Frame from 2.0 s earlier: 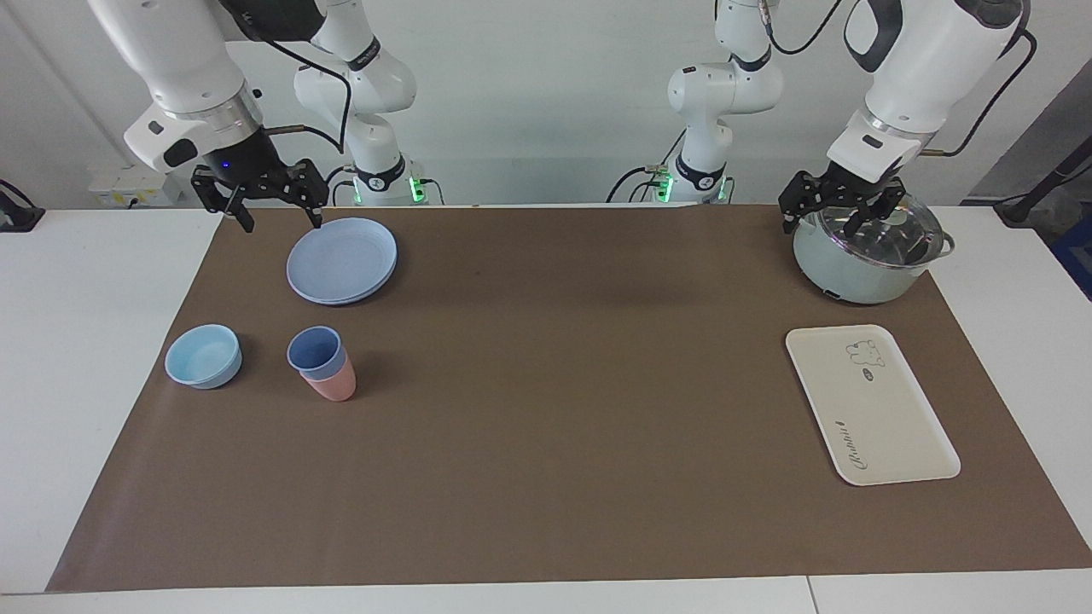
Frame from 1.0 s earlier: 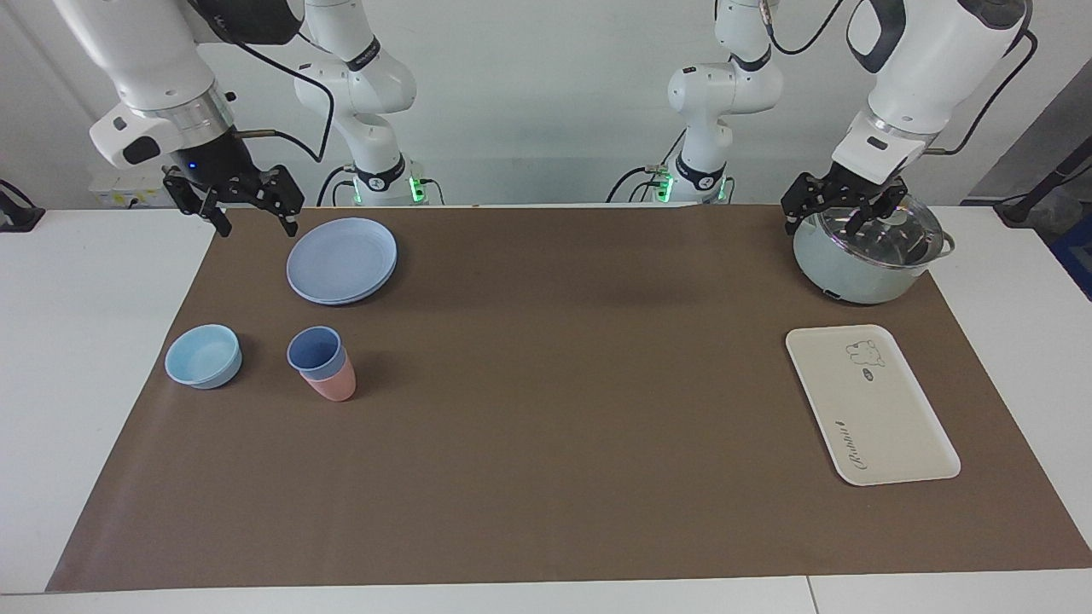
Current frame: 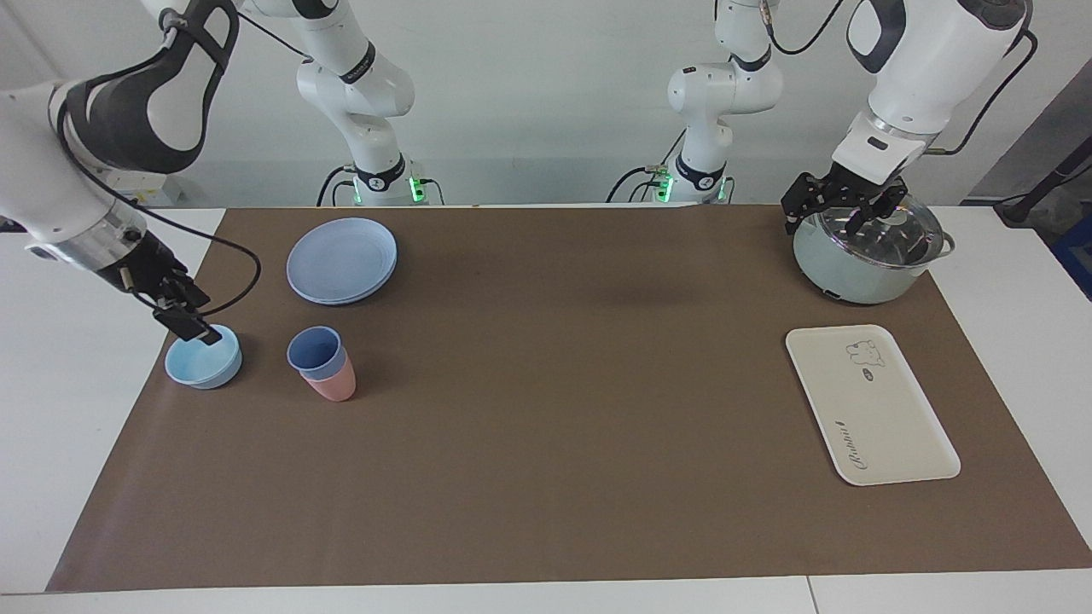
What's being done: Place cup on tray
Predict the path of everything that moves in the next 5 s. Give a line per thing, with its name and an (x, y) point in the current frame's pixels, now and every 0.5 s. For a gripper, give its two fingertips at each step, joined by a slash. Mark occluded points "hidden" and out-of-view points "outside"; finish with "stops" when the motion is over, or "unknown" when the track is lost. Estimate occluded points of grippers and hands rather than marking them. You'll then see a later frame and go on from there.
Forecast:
blue cup: (321, 362) (321, 362) (321, 362) (321, 362) (321, 362) (327, 356) (326, 359) (329, 358) (366, 338) (436, 303) (512, 273)
pink cup: (328, 373) (328, 373) (328, 373) (328, 373) (328, 373) (333, 369) (333, 371) (336, 372) (372, 353) (438, 320) (509, 290)
robot's left gripper: (793, 230)/(849, 231) (793, 230)/(849, 231) (793, 230)/(849, 231) (793, 230)/(849, 231) (793, 230)/(849, 231) (793, 230)/(849, 231) (793, 230)/(848, 231) (796, 230)/(852, 231) (796, 233)/(851, 231) (714, 257)/(760, 247) (599, 248)/(639, 241)
robot's right gripper: (205, 305)/(215, 341) (231, 342)/(227, 383) (265, 367)/(261, 409) (294, 372)/(292, 414) (317, 363)/(318, 403) (331, 357)/(332, 395) (341, 362)/(339, 400) (348, 364)/(346, 397) (373, 350)/(374, 383) (441, 312)/(447, 346) (514, 282)/(521, 316)

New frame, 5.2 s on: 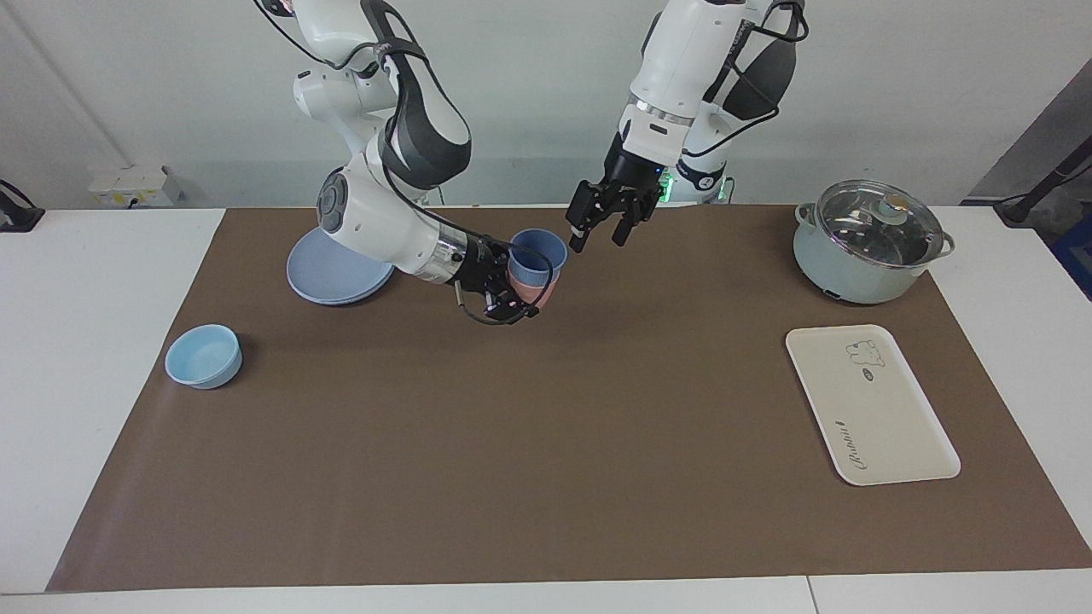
blue cup: (536, 264) (544, 264) (544, 264) (554, 248) (596, 243) (711, 275) (818, 316) (875, 350) (862, 360) stops
pink cup: (531, 281) (539, 283) (539, 283) (535, 285) (508, 297) (437, 325) (372, 353) (331, 373) (332, 377) (325, 380) (322, 380)
robot's left gripper: (577, 249)/(616, 243) (555, 246)/(591, 243) (562, 263)/(565, 262) (567, 242)/(569, 241) (609, 232)/(611, 231) (731, 267)/(733, 267) (867, 311)/(869, 310) (890, 343)/(892, 343) (880, 353)/(892, 347) (881, 324)/(918, 313) (797, 276)/(849, 276)
robot's right gripper: (527, 279)/(535, 312) (537, 281)/(543, 314) (536, 282)/(542, 316) (535, 282)/(541, 316) (513, 295)/(515, 330) (445, 321)/(440, 357) (378, 348)/(369, 384) (348, 369)/(339, 405) (350, 372)/(341, 407) (336, 368)/(322, 411) (314, 365)/(303, 406)

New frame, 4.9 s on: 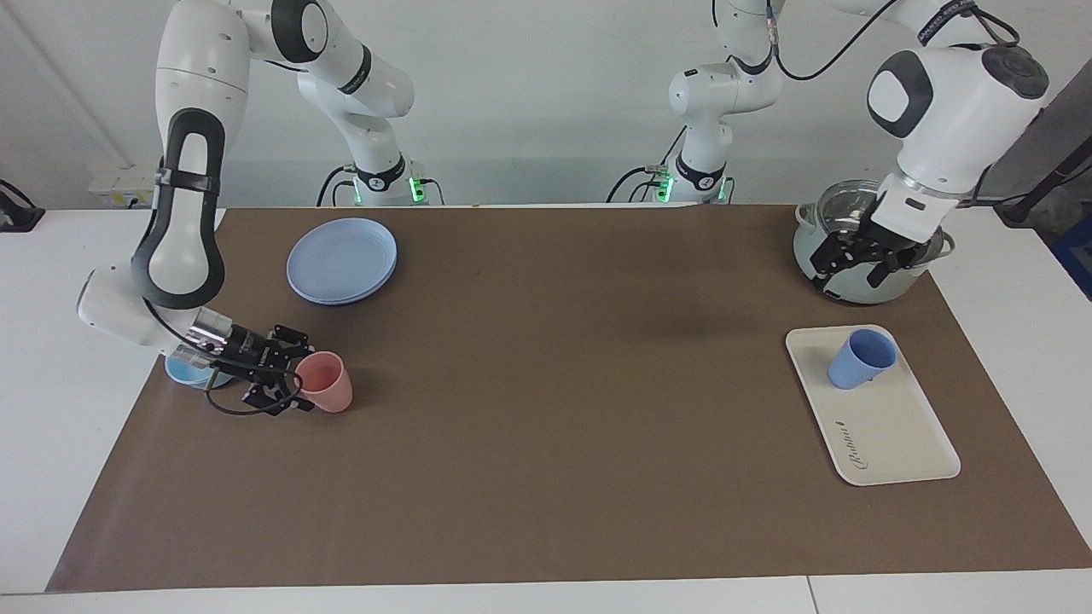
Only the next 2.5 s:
robot's left gripper: (820, 285)/(871, 282) (764, 244)/(818, 247) (777, 223)/(834, 226) (784, 226)/(839, 227) (797, 218)/(855, 218) (800, 217)/(859, 217)
robot's right gripper: (324, 365)/(312, 407) (269, 349)/(275, 382) (291, 303)/(324, 324) (325, 265)/(379, 269) (300, 249)/(360, 249) (256, 236)/(319, 238)

